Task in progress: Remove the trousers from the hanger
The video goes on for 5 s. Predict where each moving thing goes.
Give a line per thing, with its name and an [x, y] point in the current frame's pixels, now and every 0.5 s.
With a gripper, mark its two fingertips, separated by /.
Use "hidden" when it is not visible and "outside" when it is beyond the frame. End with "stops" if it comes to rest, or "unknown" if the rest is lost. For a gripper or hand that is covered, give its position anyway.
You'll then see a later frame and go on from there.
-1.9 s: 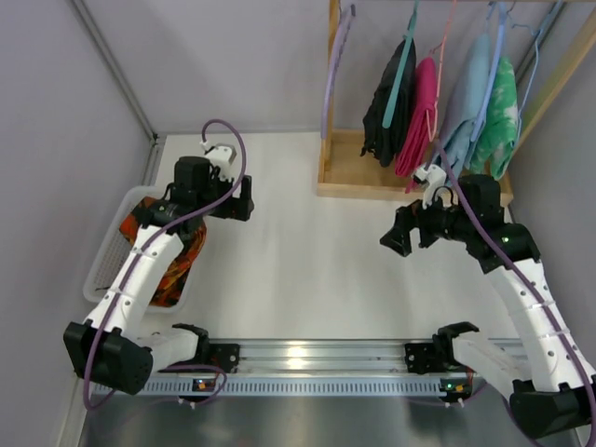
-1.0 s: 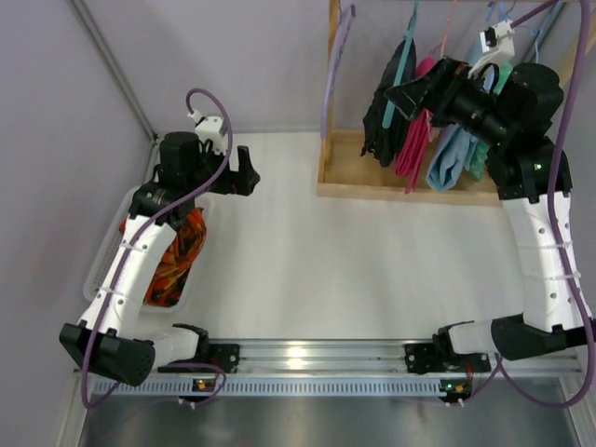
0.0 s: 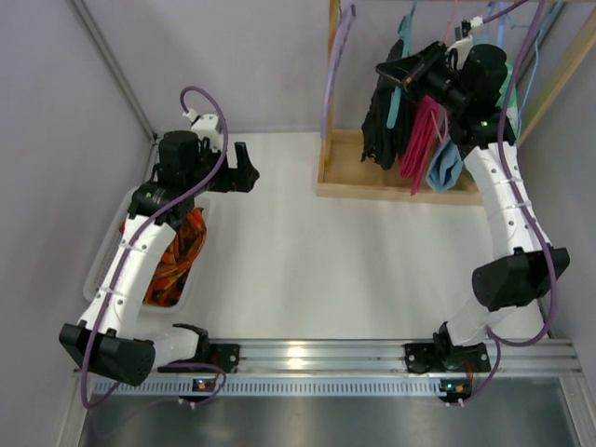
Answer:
black trousers: [388, 108] [368, 98] [366, 131] [366, 160] [375, 170] [376, 171] [370, 173] [366, 174] [365, 175] [362, 167] [354, 173]
teal plastic hanger: [401, 63] [391, 56] [391, 92] [392, 125] [395, 138] [394, 141] [390, 143] [388, 146] [385, 146] [385, 143] [385, 150]
robot's left gripper: [223, 169]/[256, 174] [225, 165]/[257, 170] [237, 156]/[267, 170] [293, 184]/[317, 212] [355, 180]/[381, 208] [364, 163]/[389, 181] [356, 162]/[380, 181] [351, 158]/[377, 183] [349, 165]/[373, 194] [358, 161]/[367, 170] [350, 165]/[350, 165]
robot's right gripper: [379, 65]/[379, 66] [374, 52]/[374, 53] [374, 93]/[374, 94] [381, 143]/[381, 143] [381, 154]/[381, 154] [379, 158]/[379, 159] [378, 161]/[378, 161] [377, 163]/[377, 163] [374, 164]/[374, 165] [375, 158]/[375, 158] [375, 169]/[375, 169]

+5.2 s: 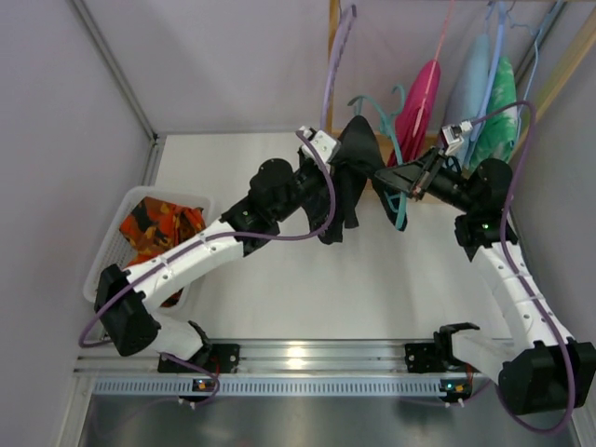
black trousers: [350, 179] [305, 167] [252, 160] [181, 194] [135, 265] [143, 246] [149, 237] stops
teal plastic hanger: [386, 154] [387, 170] [386, 187] [385, 195] [384, 198] [382, 196] [387, 180] [393, 139] [396, 87] [392, 61] [376, 61]
robot's left gripper: [345, 157]/[345, 157] [324, 119]/[325, 120] [272, 128]/[273, 128] [122, 174]/[123, 174] [90, 248]/[90, 248] [127, 207]/[128, 206] [136, 209]/[170, 200] [141, 190]/[179, 183] [152, 183]/[189, 176] [157, 181]/[194, 175] [158, 181]/[195, 176]
robot's right gripper: [378, 171]/[378, 171] [376, 197]/[376, 197] [375, 208]/[375, 208] [376, 212]/[376, 213] [373, 218]/[373, 218] [370, 221]/[371, 221] [375, 203]/[376, 203] [377, 159]/[377, 159] [368, 103]/[369, 104] [371, 68]/[371, 68] [349, 68]/[349, 68]

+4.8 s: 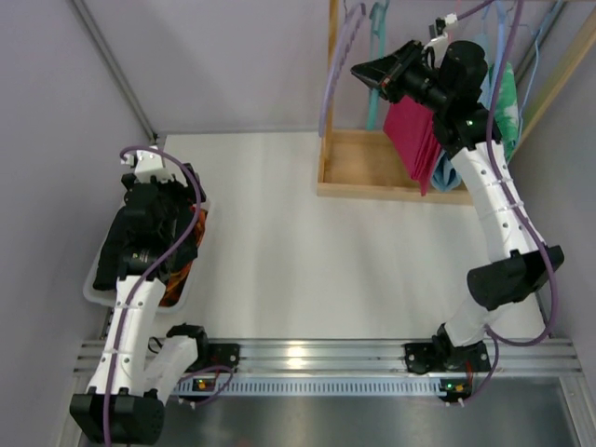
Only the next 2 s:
teal plastic hanger: [377, 60] [375, 63] [377, 65] [371, 62] [364, 58]
robot's left gripper: [157, 180]/[195, 175] [170, 181]/[206, 180] [178, 181]/[213, 181] [178, 181]/[213, 180] [186, 175]/[220, 175]
robot's right gripper: [353, 68]/[353, 69] [347, 79]/[347, 80] [349, 77]/[349, 78] [349, 61]/[349, 62] [346, 86]/[354, 106]

